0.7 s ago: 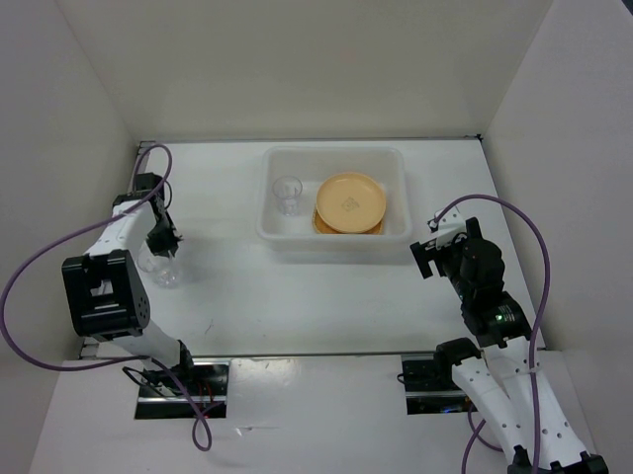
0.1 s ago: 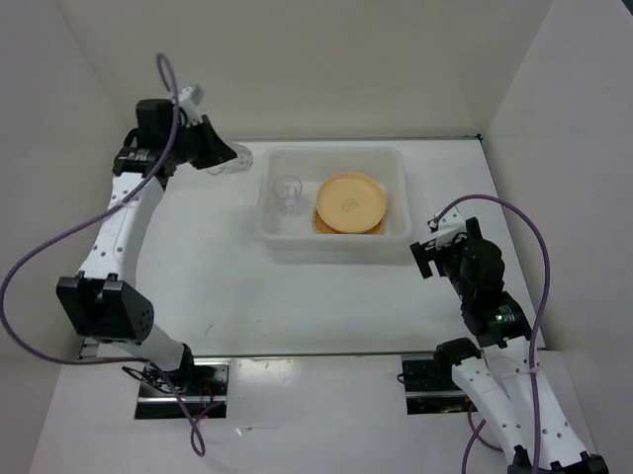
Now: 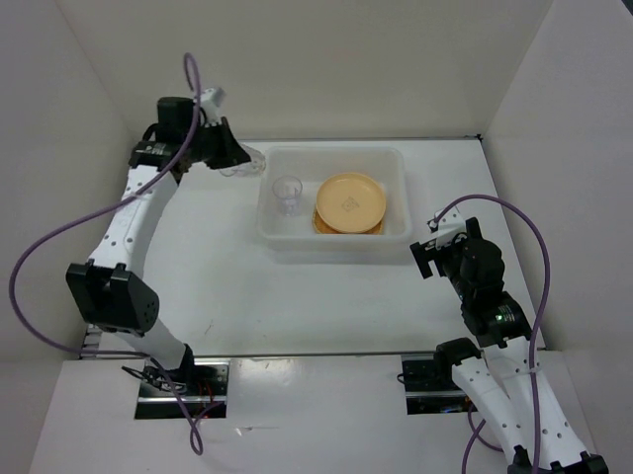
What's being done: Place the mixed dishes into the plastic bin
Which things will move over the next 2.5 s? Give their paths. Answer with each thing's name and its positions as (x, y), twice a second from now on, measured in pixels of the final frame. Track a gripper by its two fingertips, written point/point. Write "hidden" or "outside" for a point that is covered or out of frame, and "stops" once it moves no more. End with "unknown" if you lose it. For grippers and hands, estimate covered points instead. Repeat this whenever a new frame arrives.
clear plastic cup: (242, 162) (259, 182) (275, 201) (284, 212) stops
robot's left gripper: (248, 158)/(248, 158) (291, 209)/(291, 209) (296, 220)/(296, 220) (292, 216)/(298, 218) (290, 183)/(310, 188) (214, 150)/(247, 146)
robot's right gripper: (421, 248)/(457, 232) (422, 248)/(457, 232) (422, 248)/(458, 232) (422, 247)/(458, 232) (422, 247)/(458, 232) (429, 237)/(466, 223)

